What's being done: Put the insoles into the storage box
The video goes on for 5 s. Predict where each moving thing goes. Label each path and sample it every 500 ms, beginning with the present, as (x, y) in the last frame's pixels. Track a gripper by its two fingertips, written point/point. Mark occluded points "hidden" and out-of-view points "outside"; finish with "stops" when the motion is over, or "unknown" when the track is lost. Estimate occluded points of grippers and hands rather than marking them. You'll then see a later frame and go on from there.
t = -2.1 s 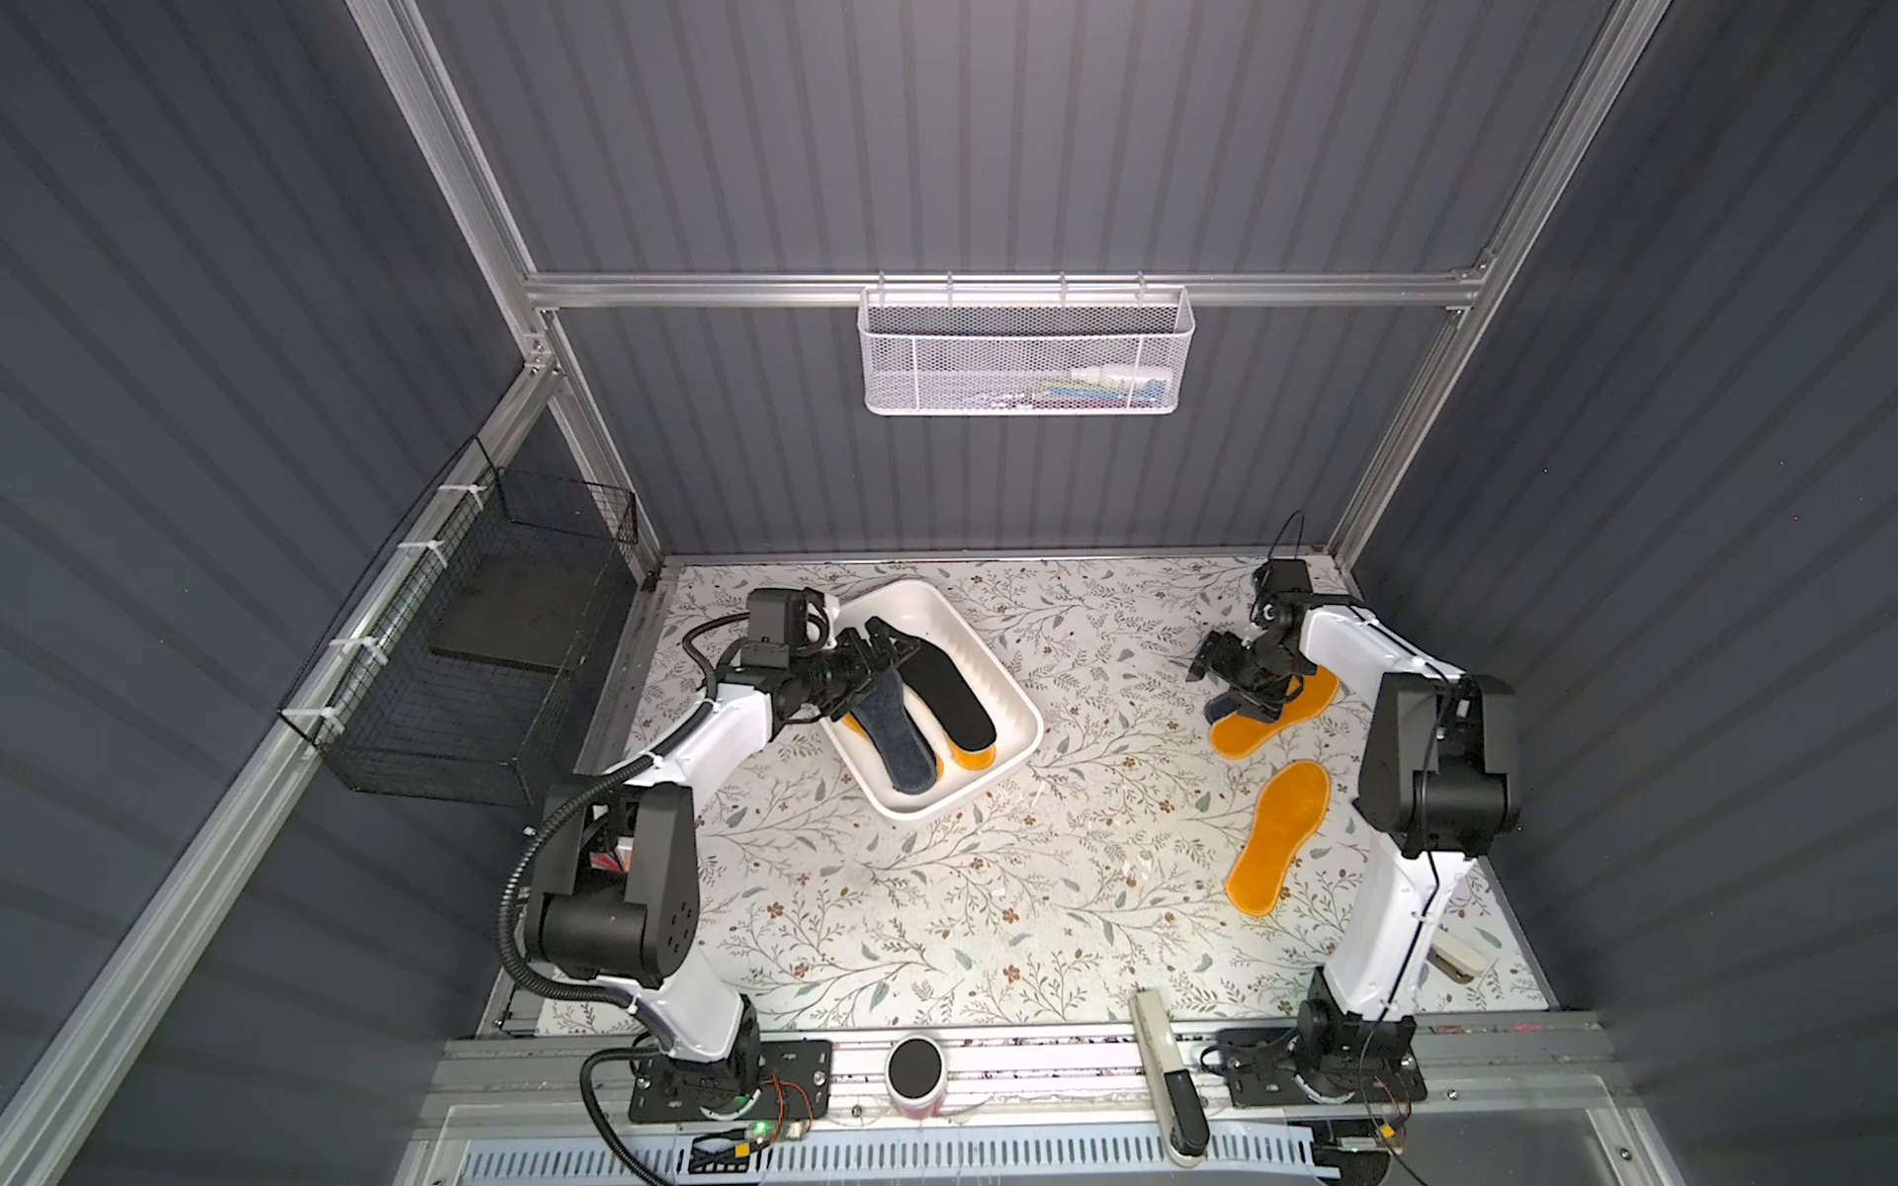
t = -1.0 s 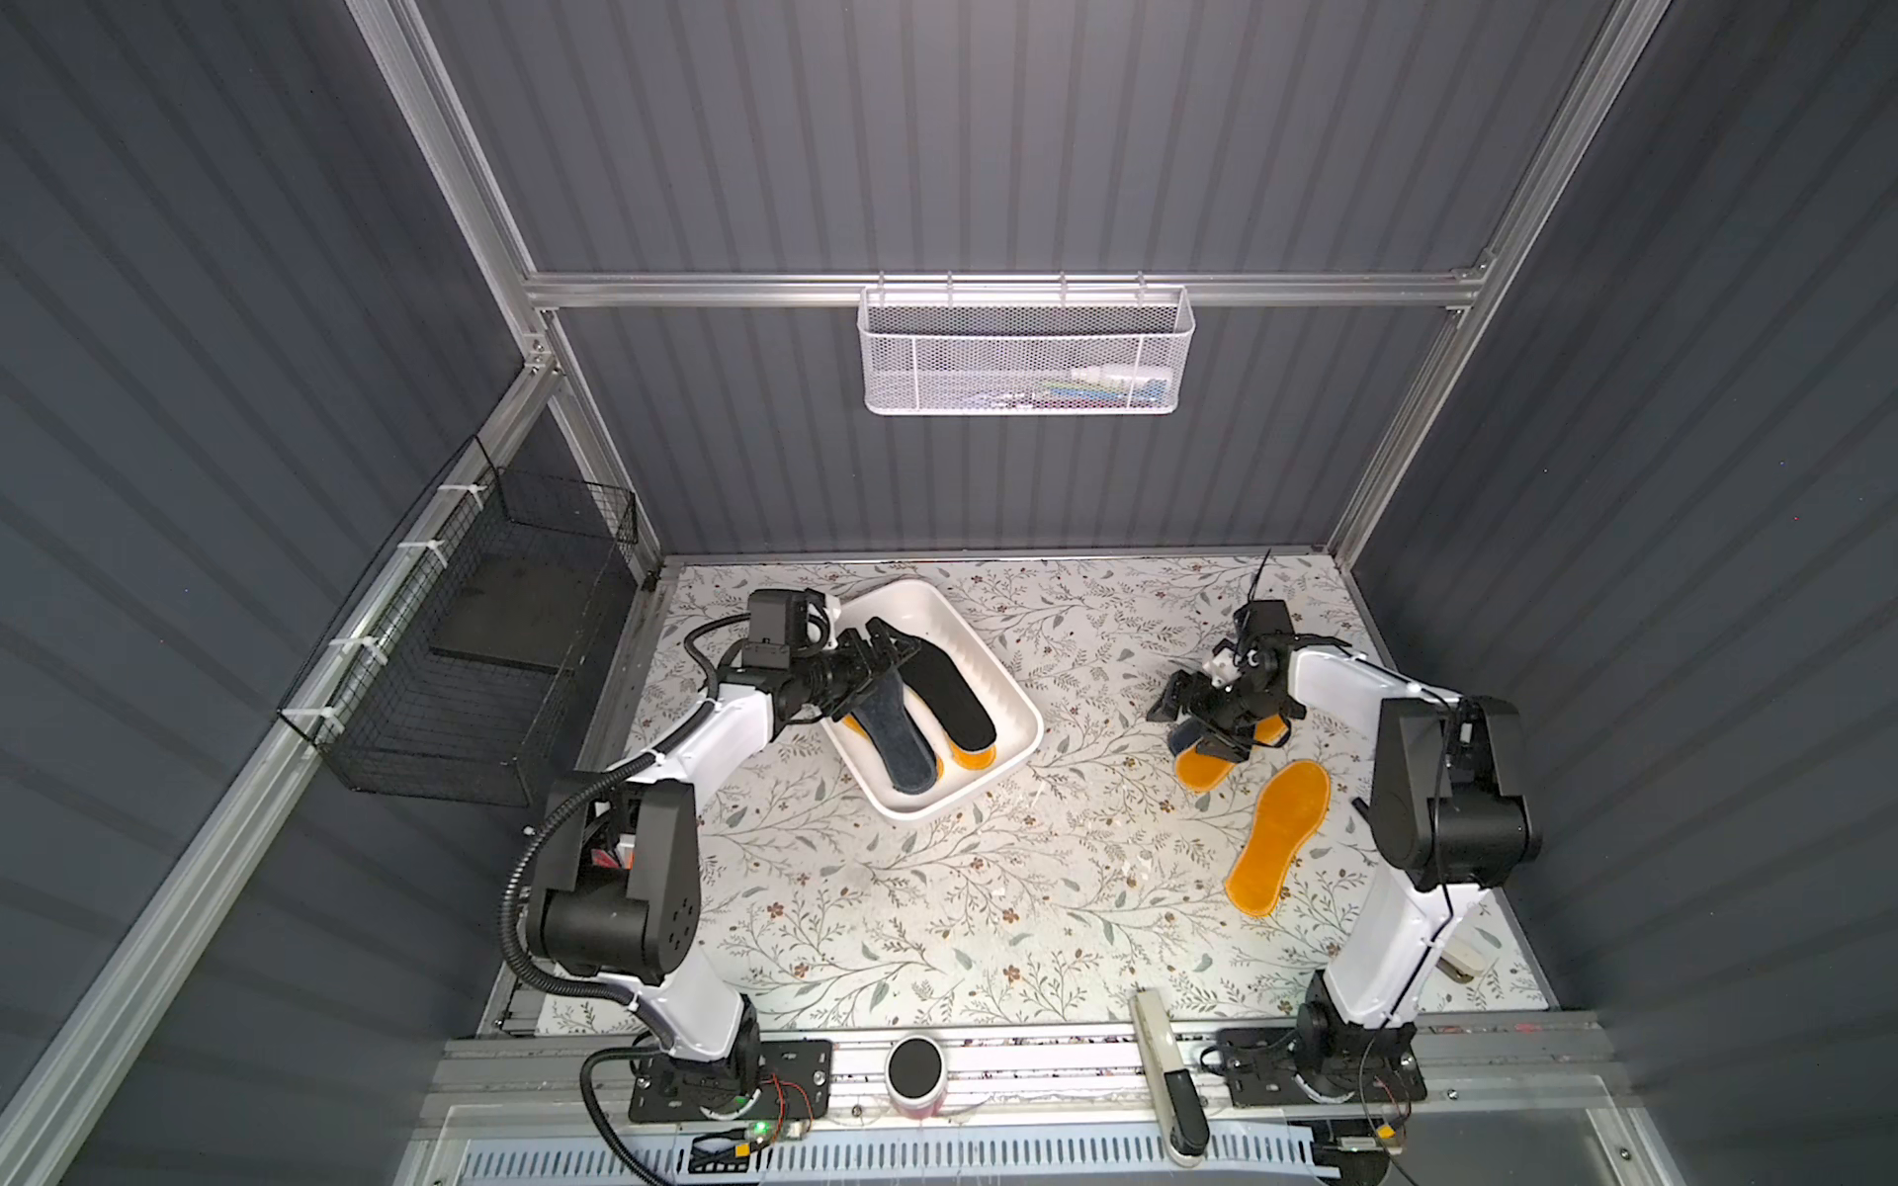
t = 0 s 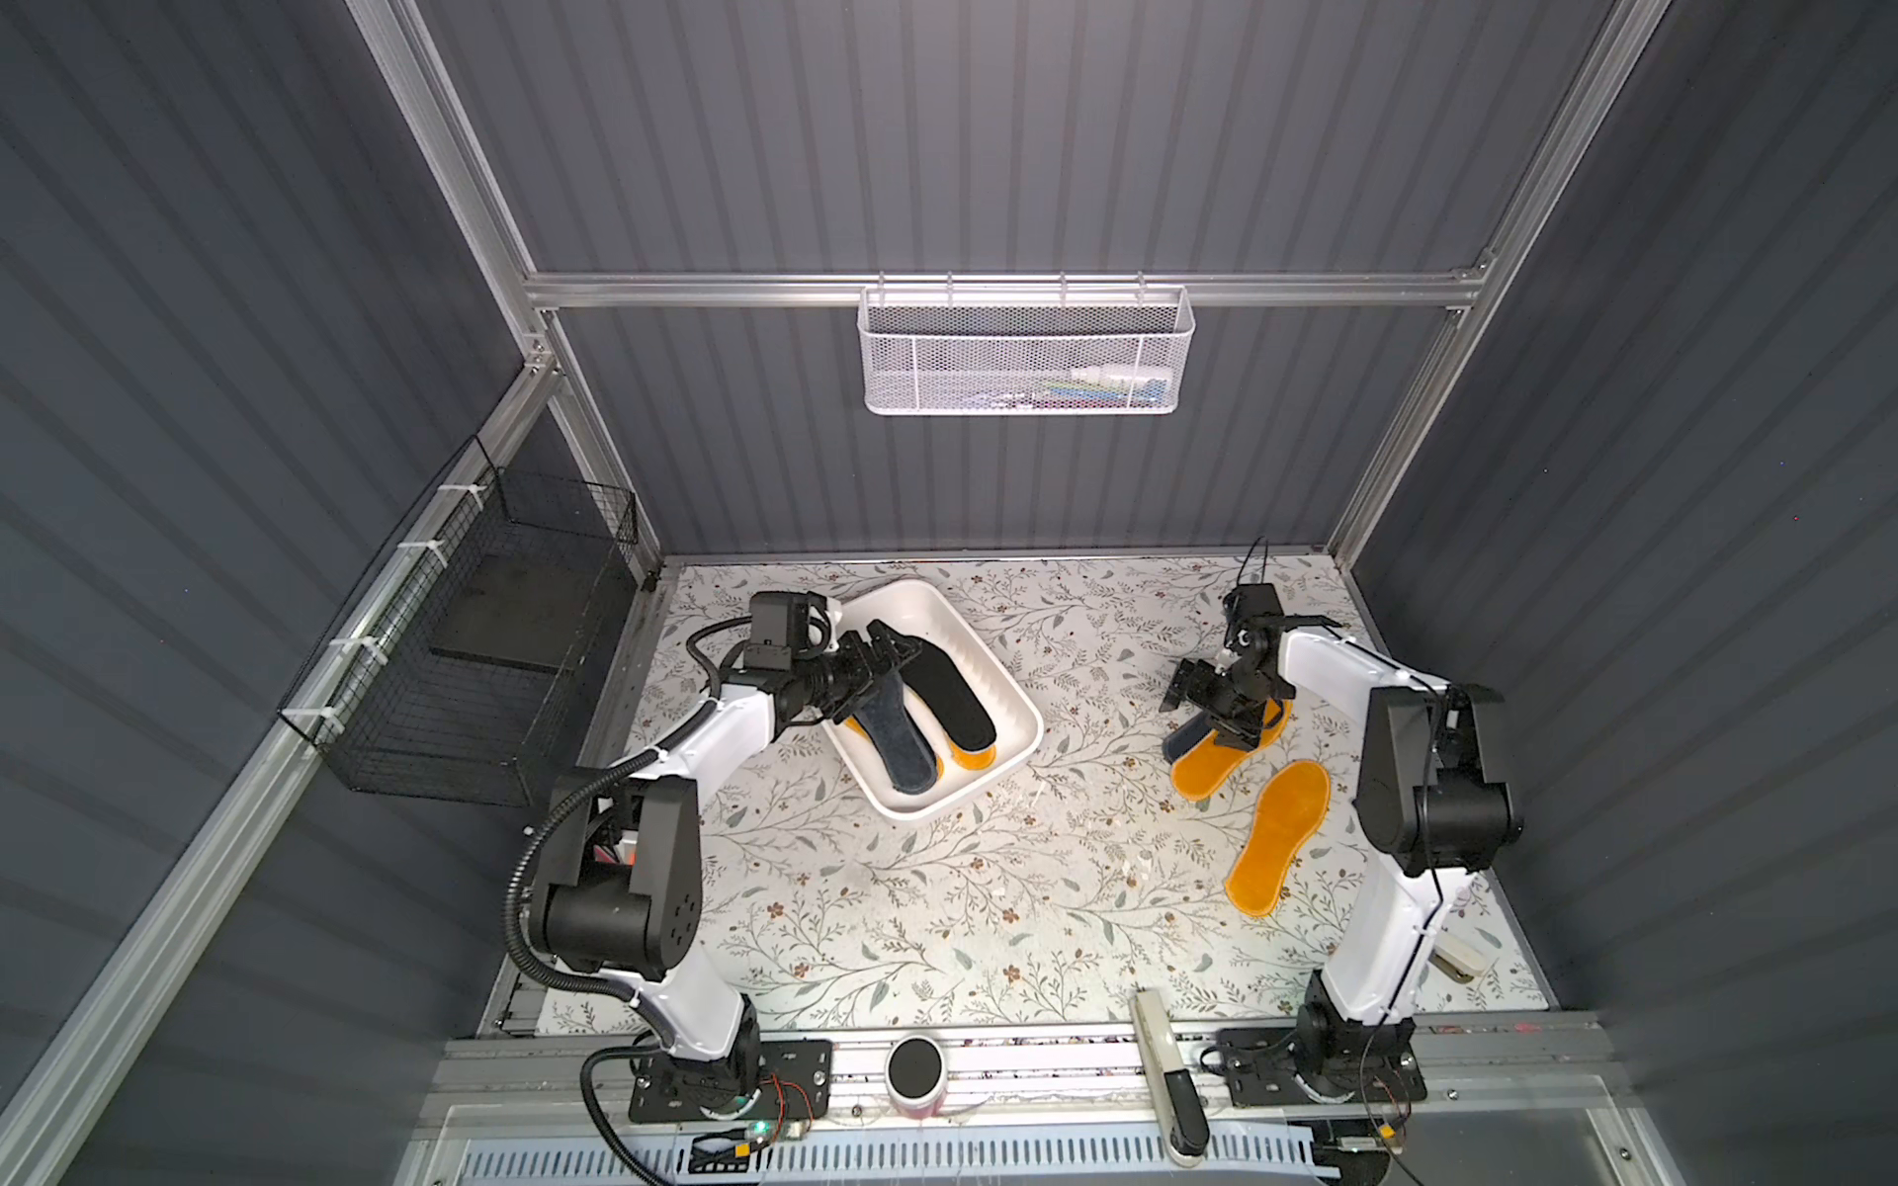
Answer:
dark grey insole: (1213, 720) (1189, 718) (1200, 734) (1207, 744) (1207, 744) (1207, 744) (1190, 747) (1167, 750) stops
orange insole: (1231, 750) (1204, 744) (1223, 763) (1234, 774) (1234, 774) (1234, 774) (1216, 779) (1201, 780) stops
robot's right gripper: (1160, 709)/(1211, 740) (1129, 717)/(1182, 740) (1122, 740)/(1173, 763) (1178, 736)/(1239, 759) (1148, 736)/(1203, 753) (1155, 748)/(1203, 762) (1160, 758)/(1186, 766) (1148, 769)/(1155, 771) (1137, 768)/(1139, 769) (1128, 750)/(1140, 753) (1143, 766)/(1179, 775)

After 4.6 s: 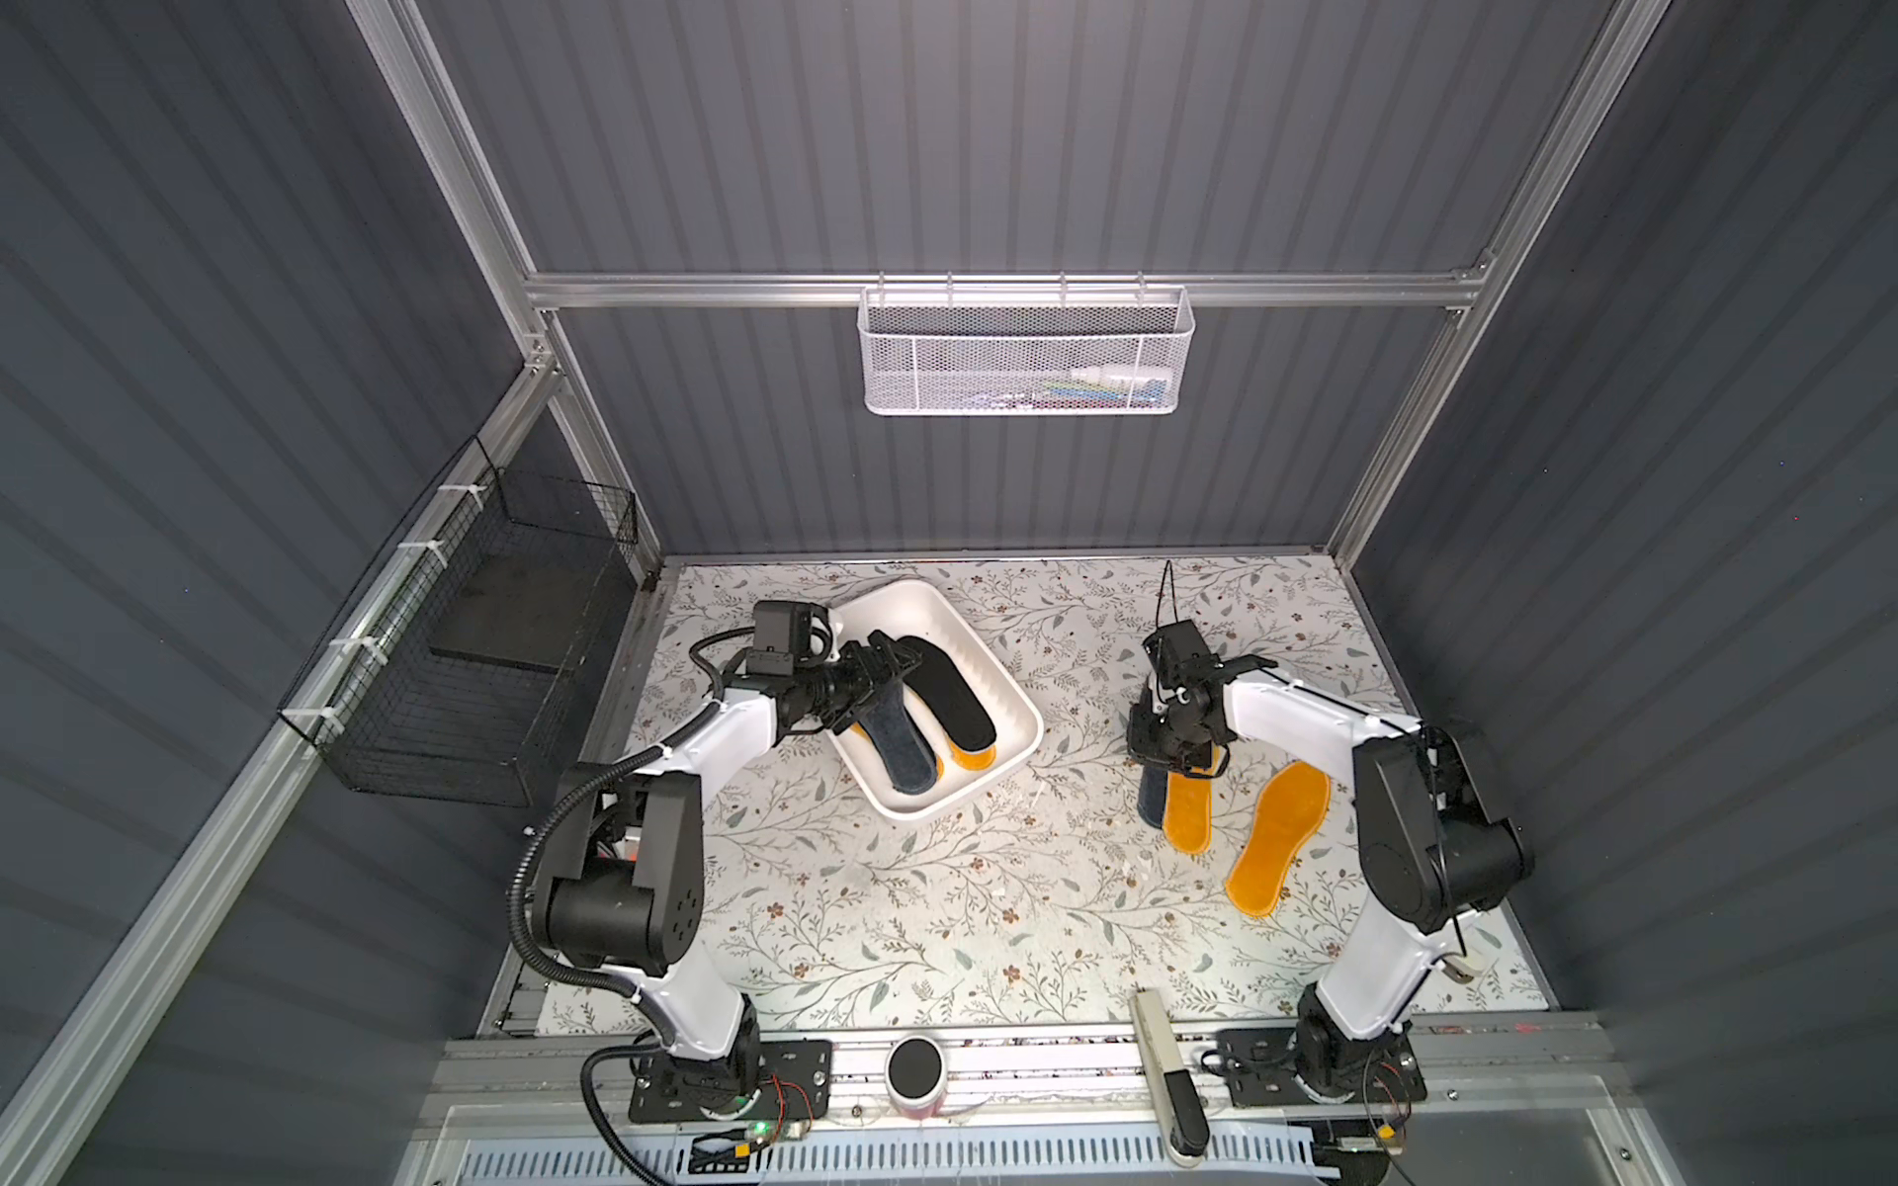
dark grey insole: (1154, 750) (1155, 748) (1157, 748) (1156, 750) (1148, 750) (1138, 748) (1114, 710) (1058, 670) (989, 645) (953, 655) (946, 677)
orange insole: (1189, 780) (1189, 780) (1190, 780) (1191, 780) (1184, 780) (1170, 776) (1151, 765) (1137, 758) stops
robot's left gripper: (876, 699)/(917, 659) (876, 699)/(917, 659) (876, 699)/(917, 659) (876, 699)/(917, 659) (875, 700)/(916, 660) (874, 702)/(915, 662) (874, 702)/(915, 662) (874, 702)/(915, 662) (843, 686)/(886, 645) (830, 687)/(872, 646) (828, 691)/(871, 649)
robot's right gripper: (1132, 757)/(1149, 761) (1145, 767)/(1182, 776) (1127, 759)/(1169, 770) (1122, 776)/(1166, 788) (1124, 785)/(1147, 790) (1135, 789)/(1140, 790) (1115, 781)/(1118, 782) (1094, 722)/(1095, 722) (1023, 682)/(1024, 681) (973, 704)/(975, 703) (968, 714)/(969, 713)

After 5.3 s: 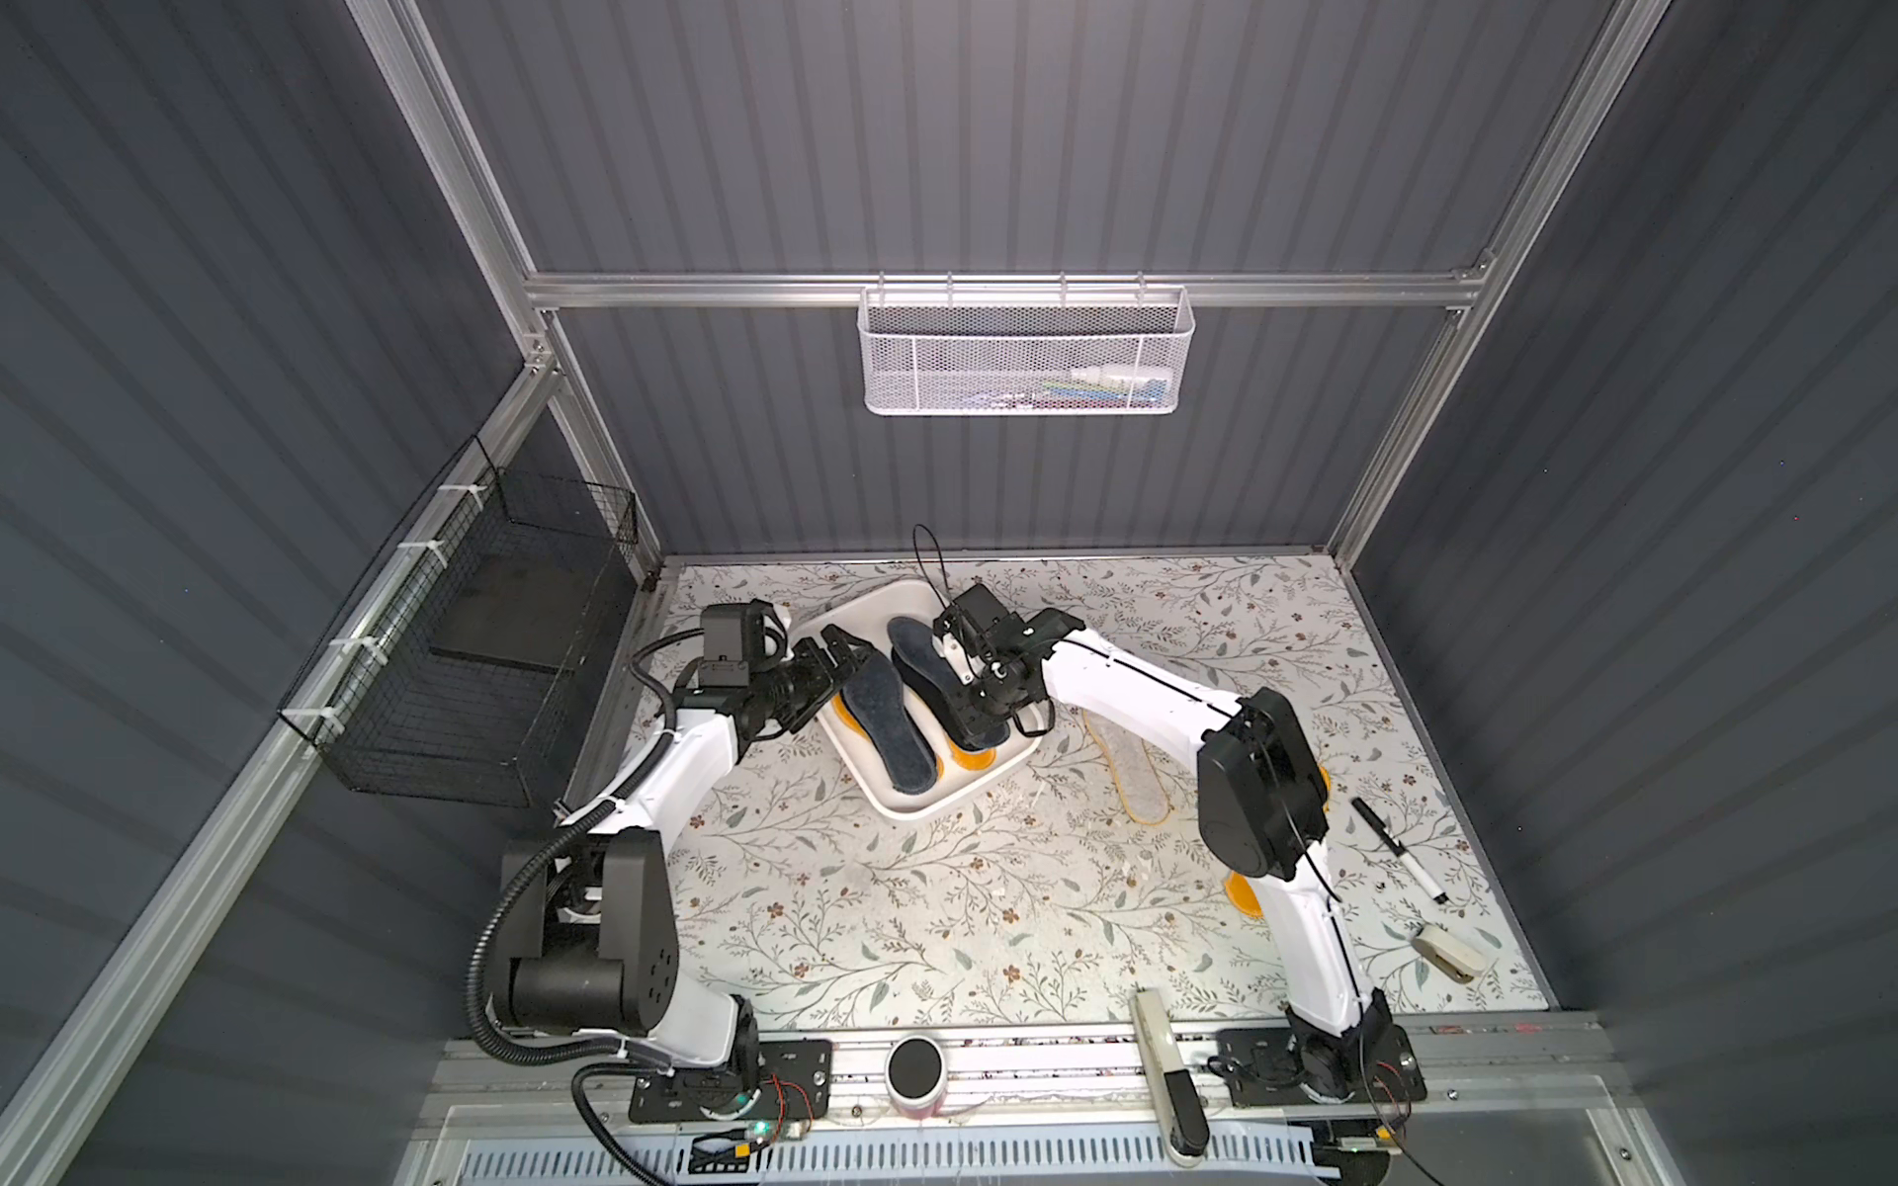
robot's right gripper: (965, 717)/(966, 716) (962, 723)/(964, 722) (961, 721)/(962, 720) (958, 728)/(959, 727) (956, 729)/(958, 728) (950, 732)/(960, 728) (941, 724)/(967, 716) (938, 705)/(975, 693) (1054, 710)/(1099, 703) (1102, 786)/(1151, 784) (1100, 794)/(1153, 792)

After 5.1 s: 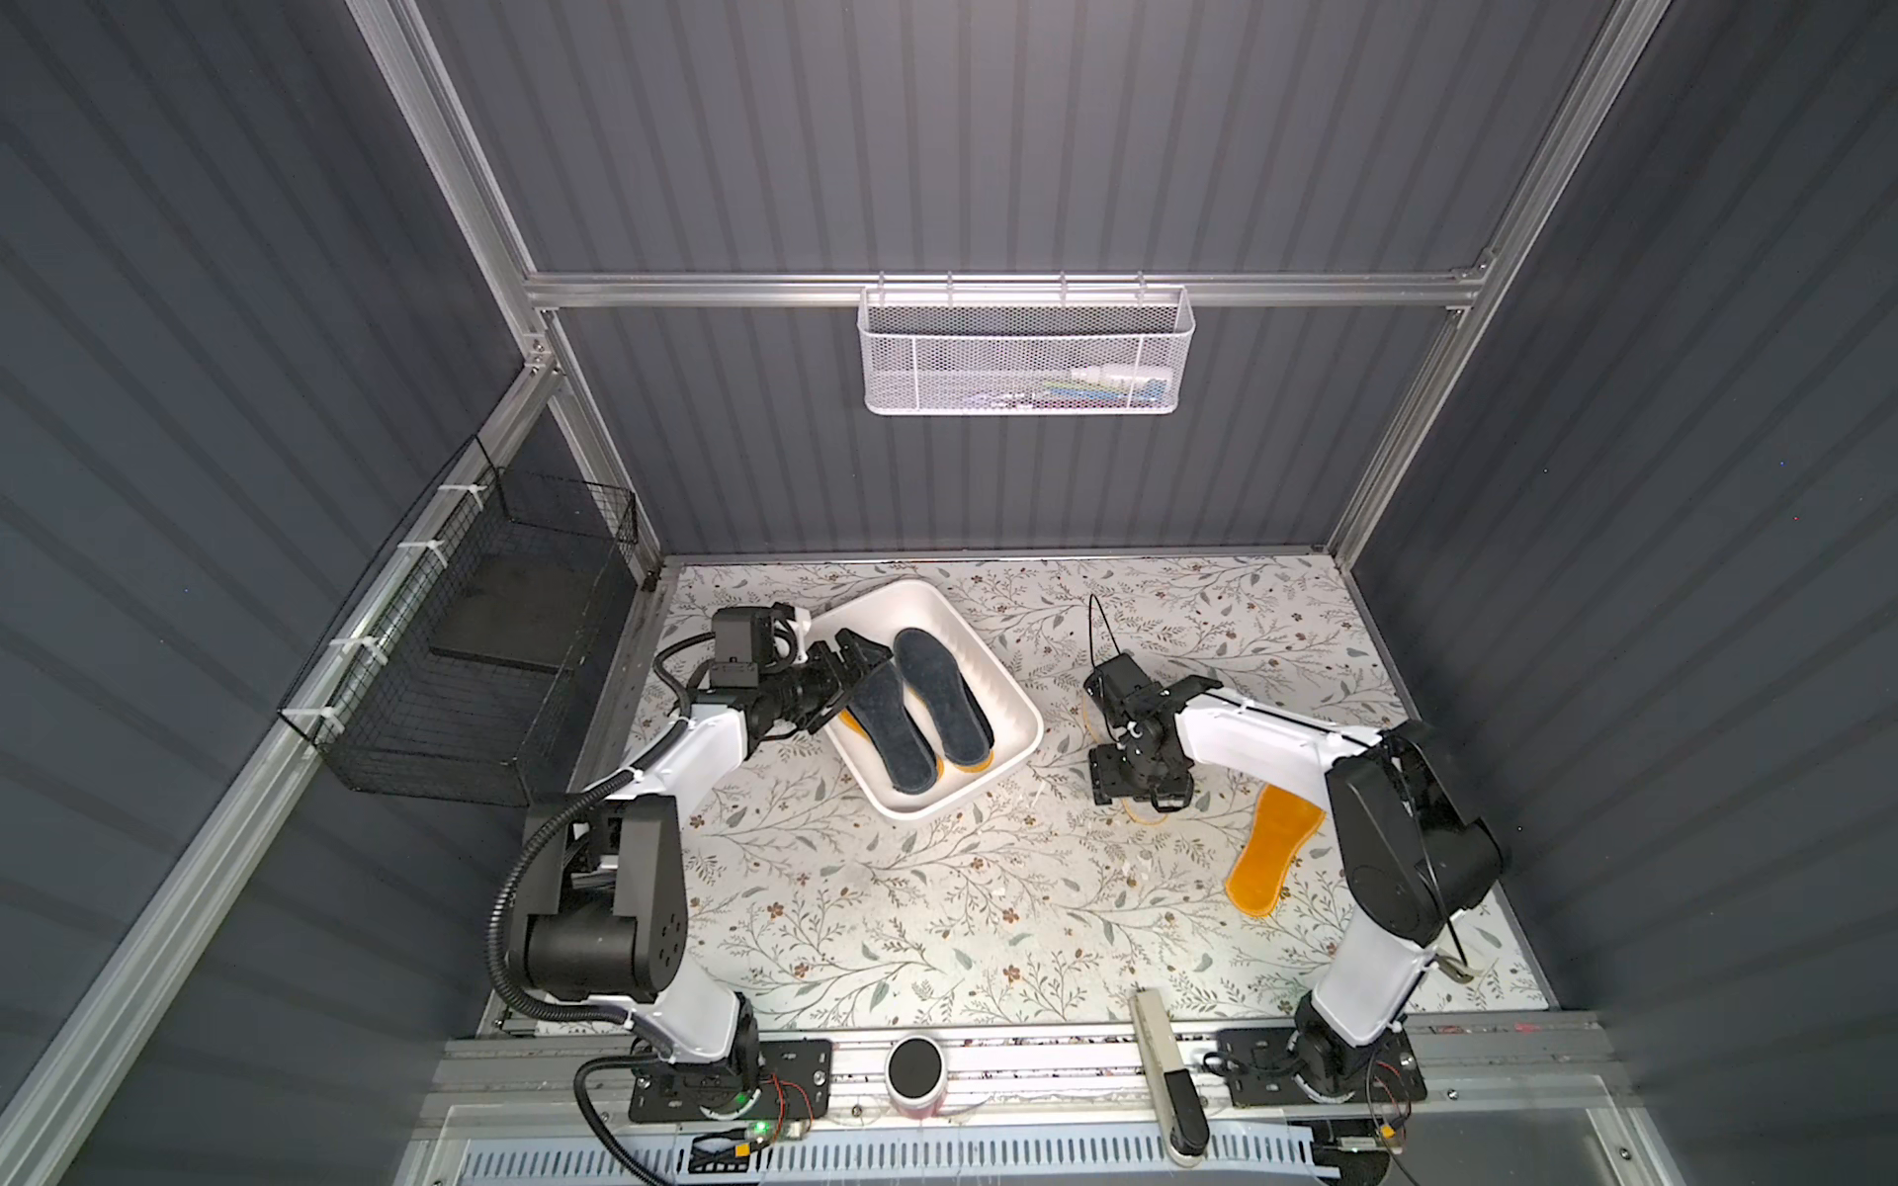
orange insole: (1121, 750) (1121, 750) (1121, 750) (1123, 750) (1128, 747) (1151, 744) (1188, 752) (1181, 735) (1153, 704) (1136, 714) (1118, 724)
robot's right gripper: (1103, 793)/(1156, 789) (1121, 792)/(1161, 787) (1123, 796)/(1146, 793) (1131, 794)/(1133, 794) (1130, 800)/(1132, 800) (1146, 792)/(1147, 793) (1182, 798)/(1183, 799) (1166, 776)/(1167, 777) (1129, 752)/(1129, 752) (1117, 757)/(1117, 758) (1119, 770)/(1119, 773)

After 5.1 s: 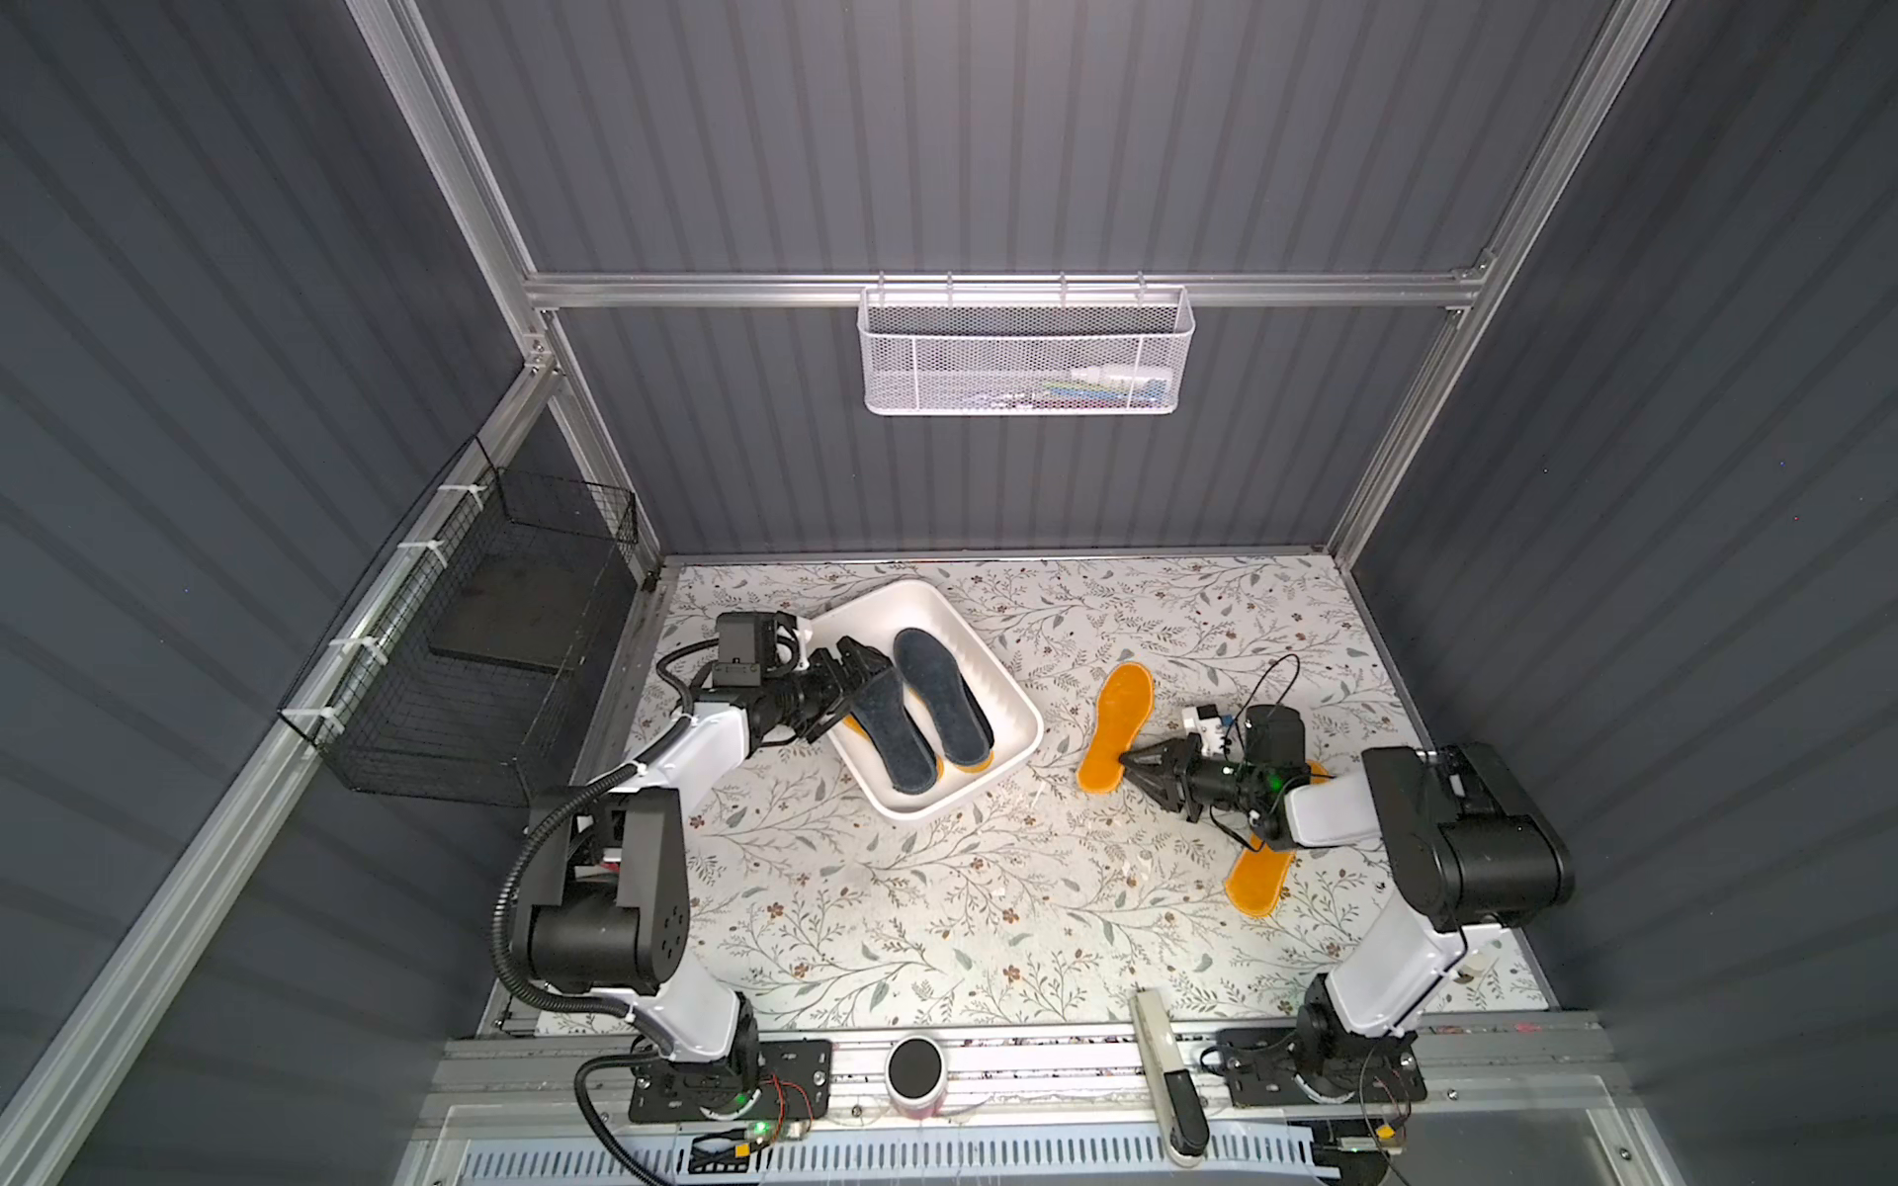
orange insole: (1278, 836) (1278, 836) (1278, 836) (1271, 828) (1241, 794) (1237, 791) (1233, 791) (1199, 802) (1174, 810) (1168, 809) (1159, 801)
robot's left gripper: (851, 705)/(889, 663) (851, 704)/(889, 663) (852, 703)/(890, 662) (852, 703)/(890, 663) (850, 704)/(889, 664) (850, 704)/(889, 664) (850, 704)/(889, 664) (850, 706)/(889, 665) (850, 706)/(889, 665) (937, 675)/(986, 664) (1019, 724)/(1070, 745)
robot's right gripper: (1119, 761)/(1123, 772) (1139, 746)/(1155, 768) (1249, 810)/(1299, 849) (1230, 838)/(1283, 873) (1137, 805)/(1189, 813) (1165, 789)/(1219, 813) (1176, 757)/(1223, 789) (1116, 771)/(1157, 781) (1129, 810)/(1173, 813) (1190, 801)/(1238, 828) (1172, 778)/(1209, 810)

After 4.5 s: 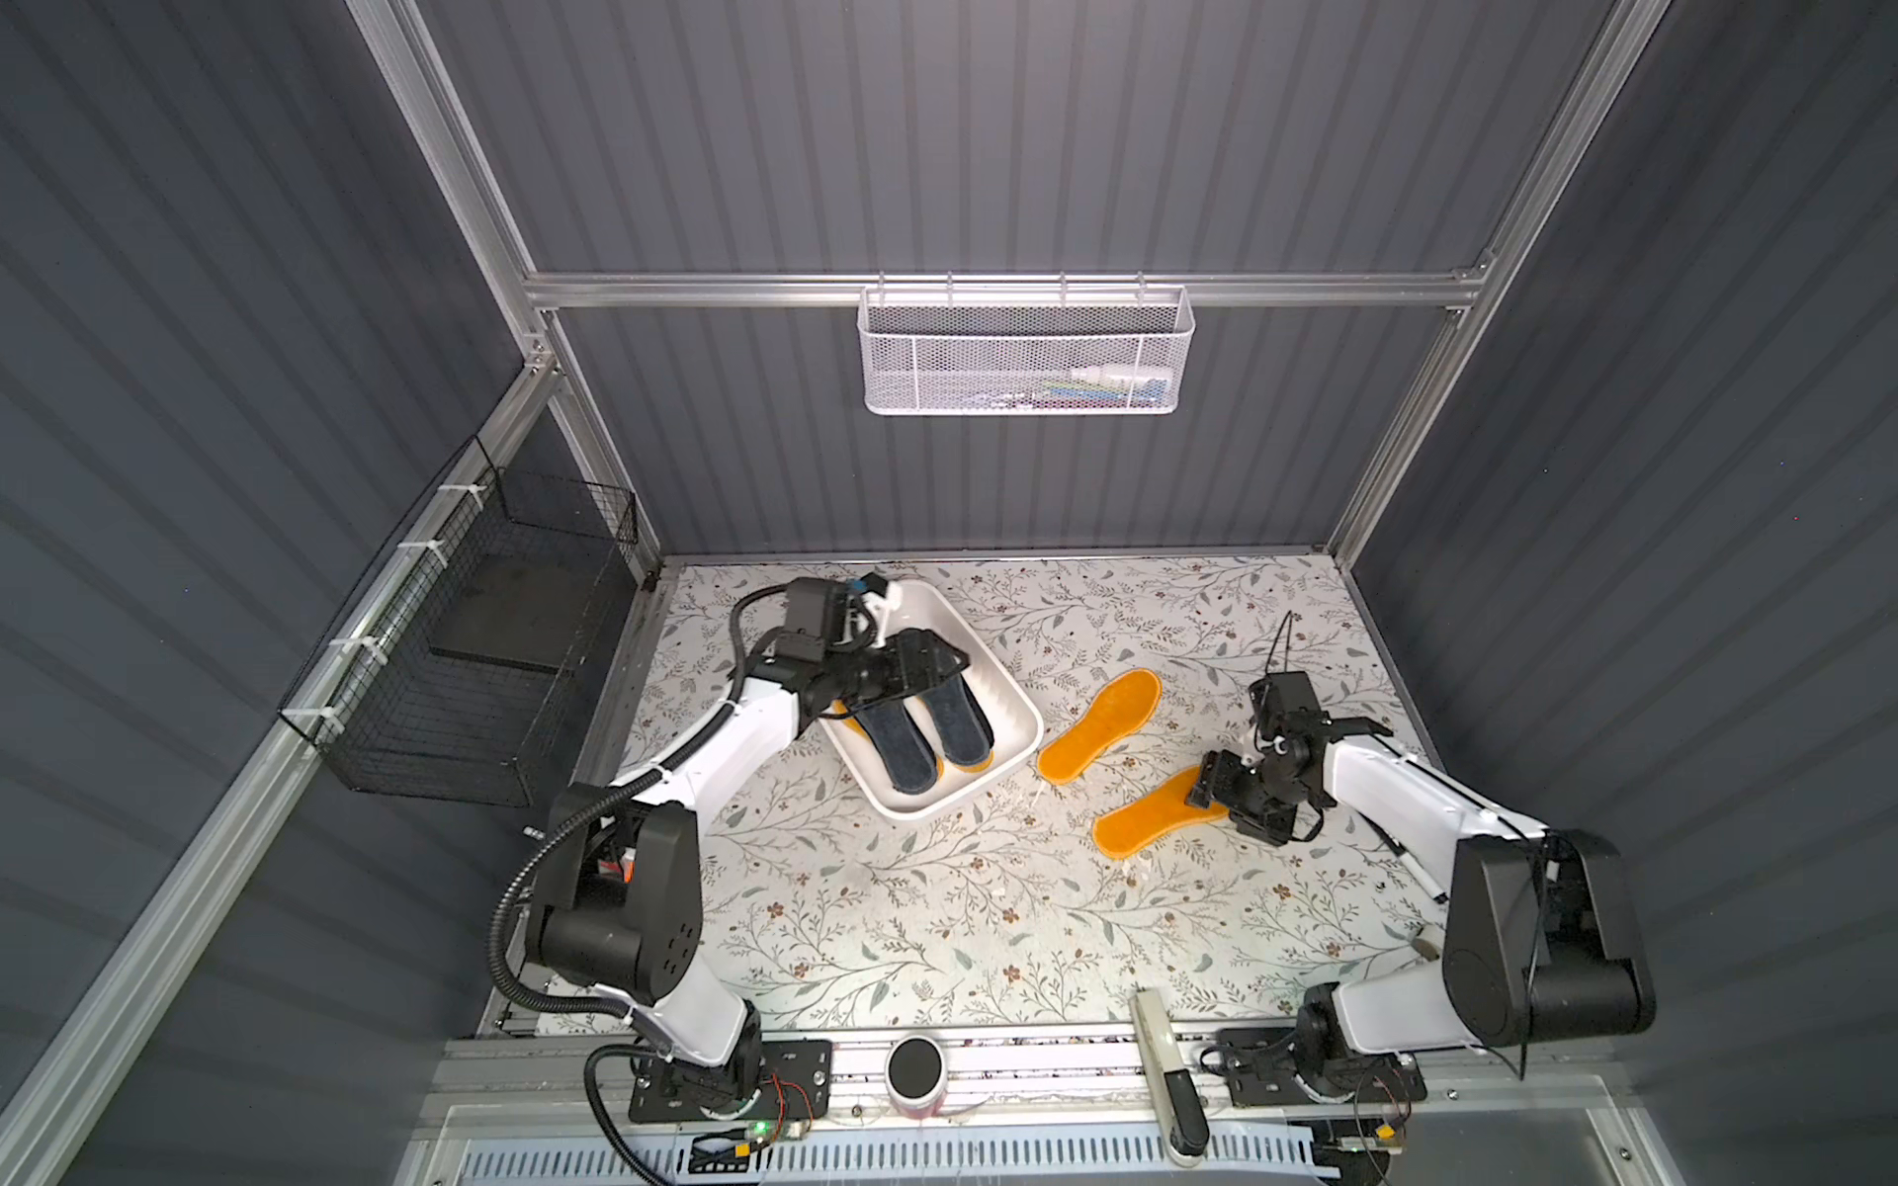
orange insole: (1168, 809) (1159, 802) (1150, 794) (1146, 792) (1129, 806) (1113, 832) (1116, 844) stops
robot's left gripper: (922, 679)/(971, 663) (1015, 721)/(1067, 740) (1047, 727)/(1104, 758) (1052, 731)/(1115, 755) (1052, 733)/(1116, 756) (1057, 777)/(1124, 801) (1060, 804)/(1112, 821) (1074, 816)/(1124, 837) (1080, 825)/(1118, 848) (1084, 829)/(1118, 851) (1095, 836)/(1113, 848)
robot's right gripper: (1187, 801)/(1236, 827) (1175, 782)/(1213, 815) (1162, 752)/(1191, 785) (1171, 734)/(1195, 767) (1132, 741)/(1156, 772) (1125, 783)/(1146, 815) (1166, 751)/(1186, 782) (1183, 757)/(1204, 789) (1190, 763)/(1210, 795) (1208, 759)/(1227, 792) (1213, 761)/(1231, 794)

